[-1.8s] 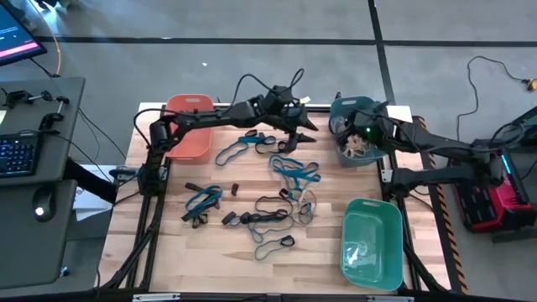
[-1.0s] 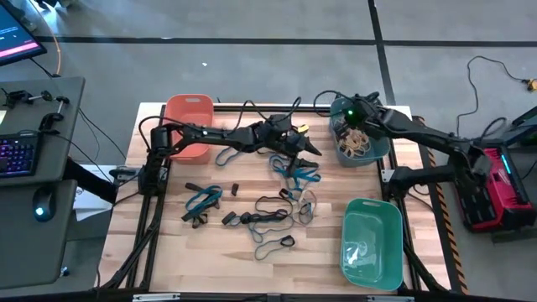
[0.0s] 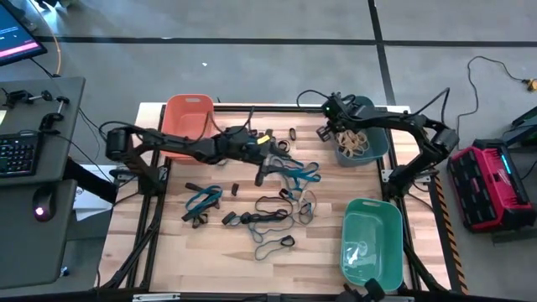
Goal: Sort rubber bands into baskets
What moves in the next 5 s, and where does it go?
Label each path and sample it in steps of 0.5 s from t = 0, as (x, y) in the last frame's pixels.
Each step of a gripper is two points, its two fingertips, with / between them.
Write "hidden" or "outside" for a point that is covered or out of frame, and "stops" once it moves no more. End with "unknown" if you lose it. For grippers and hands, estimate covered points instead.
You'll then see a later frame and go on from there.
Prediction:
dark teal basket: (358, 132) (356, 132) (354, 131) (353, 131) (353, 131) (353, 131) (353, 131) (351, 131) (349, 131) stops
robot's left gripper: (290, 157)/(288, 168) (275, 155)/(274, 166) (271, 154)/(270, 165) (271, 155)/(270, 164) (271, 157)/(270, 167) (271, 159)/(270, 168) (271, 159)/(270, 168) (271, 159)/(270, 168) (271, 160)/(270, 169) (271, 160)/(270, 170) (268, 168)/(267, 176)
robot's right gripper: (331, 126)/(331, 126) (327, 127)/(330, 125) (342, 130)/(346, 127) (382, 138)/(382, 138) (391, 142)/(391, 142) (389, 142)/(389, 142) (390, 143)/(390, 143) (388, 150)/(388, 150) (377, 151)/(377, 151) (360, 159)/(360, 159) (339, 203)/(339, 203)

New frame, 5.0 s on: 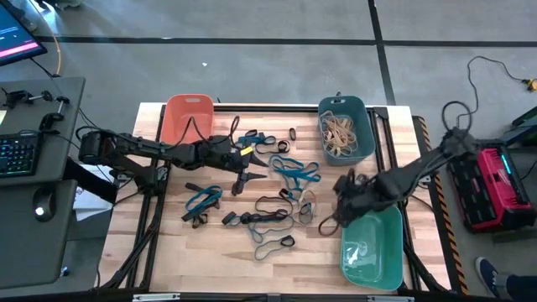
tan rubber band: (305, 207) (305, 207) (305, 207) (305, 207) (305, 207) (305, 206) (305, 204) hidden hidden (335, 132) (337, 135)
robot's right gripper: (339, 203)/(339, 203) (316, 198)/(318, 195) (306, 196)/(307, 189) (306, 191)/(306, 186) (305, 193)/(305, 190) (308, 194)/(308, 192) (311, 185)/(311, 185) (321, 156)/(321, 156) (340, 123)/(340, 123) (351, 132)/(351, 132) (343, 129)/(350, 124)

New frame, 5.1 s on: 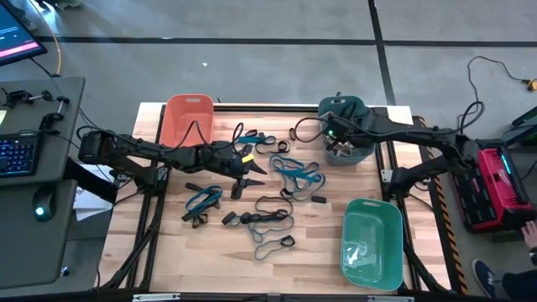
robot's left gripper: (267, 175)/(265, 183) (267, 171)/(266, 179) (265, 176)/(265, 177) (262, 181)/(262, 181) (261, 183)/(261, 184) (261, 191)/(261, 191) (260, 199)/(260, 199) stops
robot's right gripper: (340, 129)/(347, 123) (316, 135)/(316, 135) (299, 159)/(299, 159) (299, 169)/(300, 168) (292, 174)/(296, 167) (285, 177)/(288, 168) (289, 174)/(291, 166) (288, 174)/(288, 172) (286, 174)/(286, 174) (287, 169)/(287, 169) (287, 180)/(287, 180)

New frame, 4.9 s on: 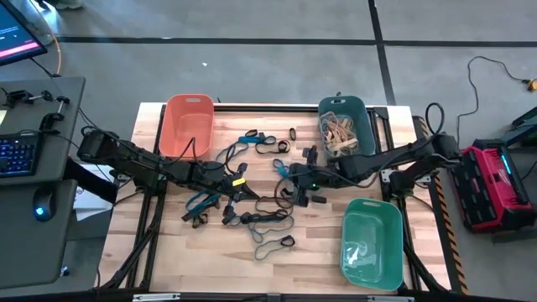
blue rubber band: (290, 174) (291, 181) (293, 192) (304, 214) (334, 229) (361, 234) hidden hidden hidden (357, 240) (357, 240)
robot's right gripper: (287, 177)/(287, 177) (287, 190)/(287, 190) (288, 193)/(288, 193) (302, 217)/(302, 217) (337, 234)/(337, 234) (365, 235)/(365, 235) (356, 244)/(357, 243) (351, 230)/(356, 227) (346, 212)/(346, 212) (342, 217)/(343, 217) (327, 211)/(331, 205)

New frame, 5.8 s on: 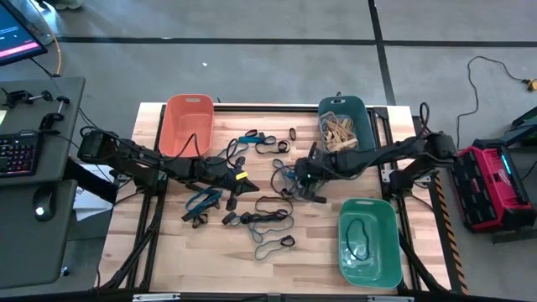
blue rubber band: (300, 172) (300, 172) (300, 172) (300, 172) (299, 172) (307, 181) (327, 205) (347, 228) hidden hidden hidden
robot's left gripper: (259, 190)/(259, 190) (259, 190)/(259, 190) (259, 190)/(259, 190) (259, 190)/(259, 190) (259, 190)/(259, 190) (259, 190)/(259, 190) (259, 190)/(259, 190) (259, 190)/(259, 190) (259, 190)/(259, 190) (257, 190)/(257, 190) (250, 199)/(250, 199)
robot's right gripper: (299, 179)/(301, 173) (303, 175)/(306, 166) (303, 175)/(305, 169) (303, 179)/(304, 173) (297, 171)/(298, 170) (296, 172)/(296, 172) (333, 204)/(333, 204) (359, 229)/(359, 229) (364, 235)/(364, 235) (361, 238)/(364, 234) (352, 233)/(354, 231)

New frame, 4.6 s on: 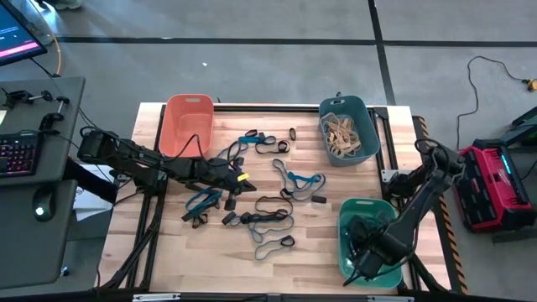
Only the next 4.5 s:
blue rubber band: (204, 199) (204, 199) (204, 199) (204, 199) (204, 199) (204, 199) (204, 199) (204, 199) (208, 194) (212, 189)
robot's left gripper: (257, 190)/(257, 190) (247, 202)/(247, 202) (236, 207)/(236, 207) (225, 207)/(225, 207) (202, 208)/(202, 210) (202, 198)/(203, 202) (204, 199)/(205, 204) (206, 206)/(206, 207) (212, 202)/(212, 202) (220, 187)/(220, 187)
robot's right gripper: (359, 238)/(363, 234) (351, 231)/(351, 230) (325, 213)/(325, 213) (286, 192)/(286, 192) (280, 188)/(280, 188) (280, 193)/(280, 193) (280, 193)/(280, 193) (280, 197)/(280, 197) (276, 201)/(276, 197) (272, 197)/(273, 189)

